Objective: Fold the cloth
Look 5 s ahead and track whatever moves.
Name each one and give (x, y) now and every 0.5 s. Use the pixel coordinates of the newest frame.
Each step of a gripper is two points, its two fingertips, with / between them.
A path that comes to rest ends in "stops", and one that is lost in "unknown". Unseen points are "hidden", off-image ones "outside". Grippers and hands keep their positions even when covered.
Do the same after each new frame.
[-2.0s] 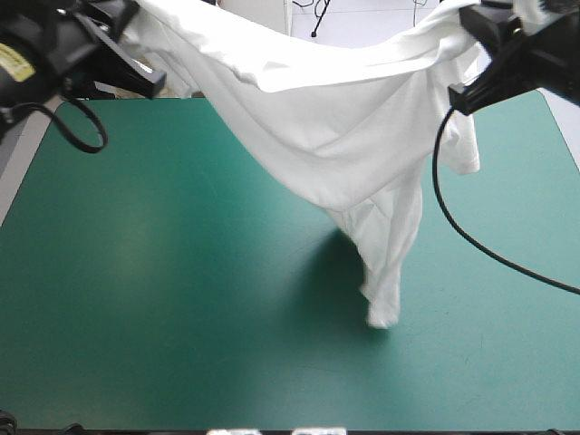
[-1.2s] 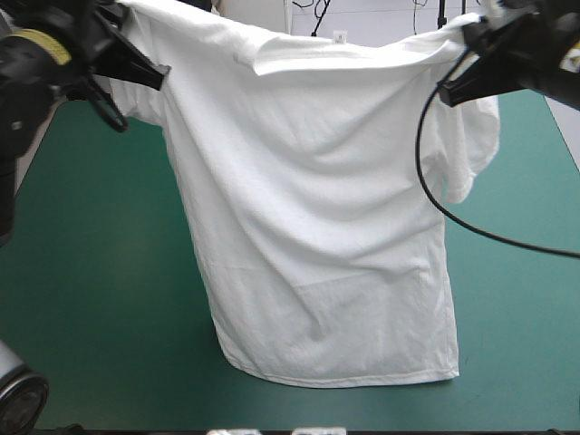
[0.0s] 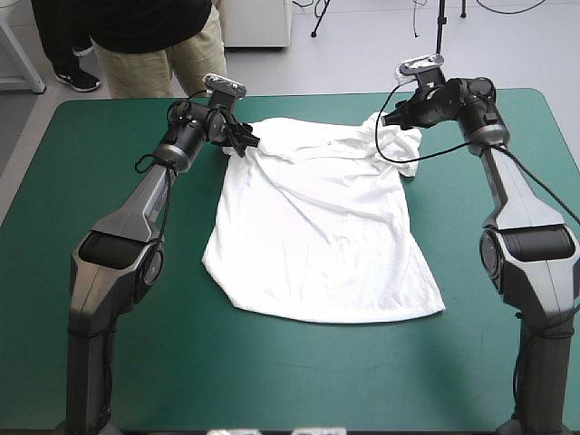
white t-shirt: (319, 222) (319, 222) (319, 222) (319, 222) (319, 222) (319, 222) (319, 222) (317, 213) (314, 201) (311, 188) (299, 178)
left gripper: (234, 140)/(251, 130) (197, 119)/(219, 100) (178, 180)/(199, 157) (193, 248)/(212, 224) (203, 267)/(219, 244) (208, 267)/(214, 260) (209, 266)/(213, 264) (196, 221)/(200, 219) (180, 163)/(183, 161) (163, 105)/(167, 104) (152, 55)/(155, 54)
right gripper: (407, 127)/(397, 107) (444, 104)/(432, 74) (457, 137)/(446, 102) (458, 200)/(445, 165) (456, 225)/(443, 191) (457, 243)/(444, 211) (429, 273)/(419, 244) (435, 236)/(427, 213) (452, 177)/(446, 163) (469, 119)/(466, 114) (477, 66)/(474, 63)

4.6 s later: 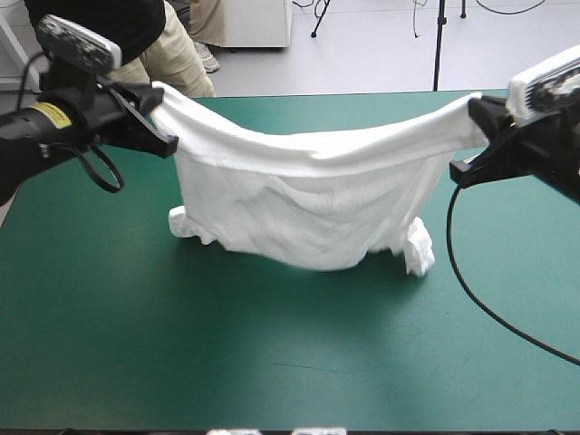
white t-shirt: (310, 186) (296, 176) (284, 158) (293, 113) (294, 105) (297, 141) (302, 173) (302, 193) (302, 210) (302, 227) (302, 237)
left gripper: (159, 92)/(163, 91) (150, 44)/(153, 43) (140, 2)/(144, 0) outside (197, 92)/(200, 92) (195, 159)/(198, 158) (192, 219)/(196, 217) (182, 255)/(188, 251) (179, 275)/(190, 263) (176, 295)/(193, 275) (180, 275)/(198, 250)
right gripper: (473, 106)/(470, 102) (478, 54)/(475, 51) (483, 7)/(479, 5) outside (405, 87)/(402, 84) (416, 156)/(414, 154) (422, 218)/(420, 216) (433, 257)/(428, 251) (441, 281)/(432, 266) (448, 305)/(436, 281) (453, 292)/(439, 262)

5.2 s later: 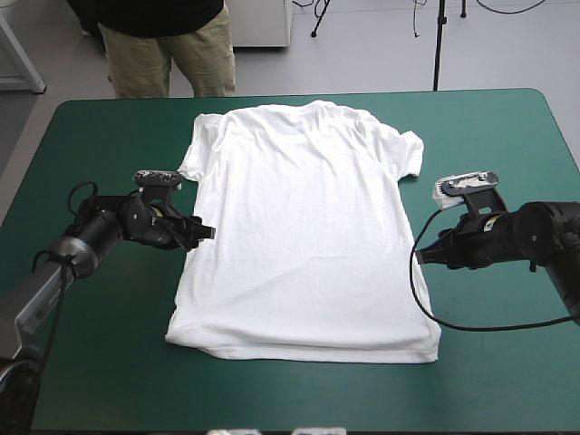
white t-shirt: (302, 237) (302, 237) (302, 237) (302, 237) (302, 237) (302, 237) (302, 235) (304, 211) (301, 149) (291, 90) (286, 93)
left gripper: (186, 245)/(201, 220) (196, 214)/(209, 190) (201, 210)/(205, 207) (202, 210)/(205, 207) (202, 210)/(205, 208) (202, 210)/(205, 208) (202, 200)/(205, 197) (184, 135)/(188, 133) (153, 59)/(158, 59) (135, 12)/(140, 12) (151, 53)/(155, 53)
right gripper: (452, 266)/(440, 235) (446, 260)/(434, 227) (442, 250)/(432, 218) (416, 207)/(407, 180) (401, 188)/(393, 168) (398, 202)/(393, 194) (394, 191)/(391, 188) (399, 140)/(396, 137) (437, 66)/(434, 64) (444, 18)/(441, 17) (415, 48)/(411, 47)

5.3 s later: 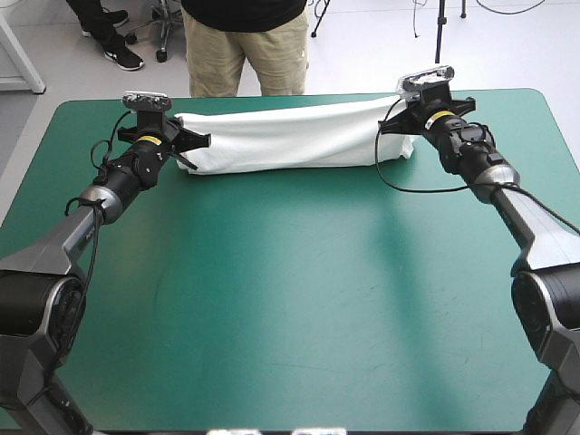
white t-shirt: (295, 138) (294, 162) (290, 183) (293, 213) (295, 233) (296, 240) stops
left gripper: (175, 122)/(179, 122) (182, 176)/(185, 174) (172, 218)/(176, 215) (164, 257)/(168, 254) (159, 285)/(163, 282) (164, 289)/(175, 276) (172, 273)/(191, 247) (174, 245)/(190, 217) (174, 243)/(190, 215) (174, 243)/(190, 215) (168, 235)/(185, 209)
right gripper: (407, 101)/(403, 101) (405, 173)/(402, 171) (416, 199)/(413, 196) (426, 247)/(424, 244) (431, 282)/(428, 279) (435, 285)/(428, 270) (445, 264)/(434, 234) (451, 232)/(442, 204) (431, 228)/(426, 207) (431, 211)/(428, 205) (385, 239)/(382, 236)

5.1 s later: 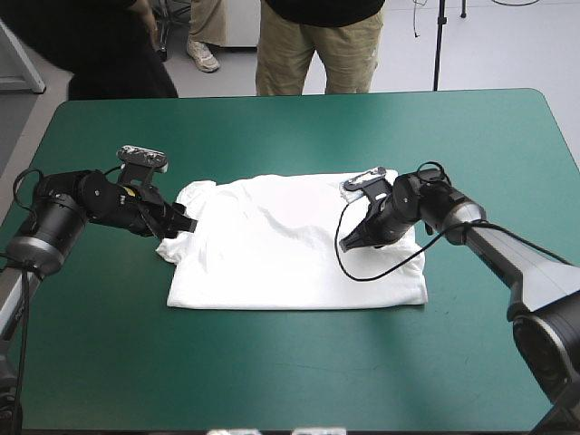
left gripper: (167, 234)/(184, 208) (162, 238)/(180, 211) (169, 239)/(185, 213) (180, 239)/(193, 218) (194, 239)/(203, 225) (208, 238)/(213, 233) (215, 241)/(224, 231) (217, 245)/(235, 223) (177, 280)/(196, 256) (167, 299)/(183, 273) (168, 301)/(176, 289)
right gripper: (375, 246)/(372, 243) (368, 254)/(360, 246) (374, 244)/(361, 224) (378, 240)/(362, 214) (378, 241)/(363, 214) (379, 241)/(364, 214) (381, 241)/(365, 214) (383, 240)/(367, 213) (416, 280)/(400, 250) (426, 301)/(413, 269) (428, 299)/(415, 266)

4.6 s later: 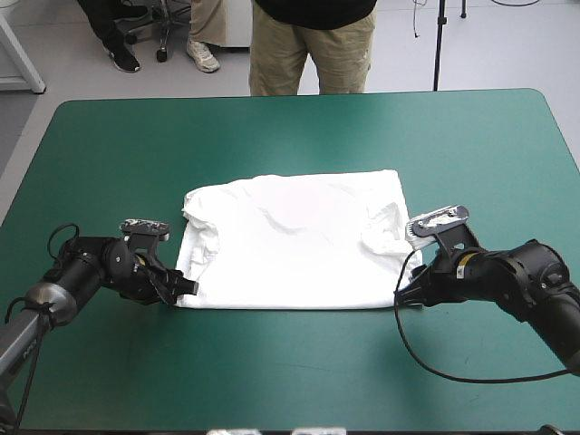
white t-shirt: (297, 243) (297, 243) (297, 243) (297, 243) (299, 238) (301, 231) (303, 225) (304, 219) stops
left gripper: (168, 301)/(182, 274) (169, 301)/(174, 293) (169, 301)/(174, 296) (169, 302)/(173, 298) (174, 280)/(177, 277) (179, 253)/(183, 250) (186, 221)/(190, 218) (189, 202)/(193, 200) (190, 196)/(194, 192) (193, 182)/(207, 155) (259, 212)/(269, 198)
right gripper: (426, 303)/(413, 271) (429, 297)/(416, 265) (422, 302)/(414, 283) (416, 307)/(412, 301) (420, 285)/(418, 282) (428, 256)/(425, 253) (423, 224)/(420, 221) (408, 202)/(406, 199) (407, 194)/(398, 175) (440, 180)/(432, 152) (481, 176)/(472, 149)

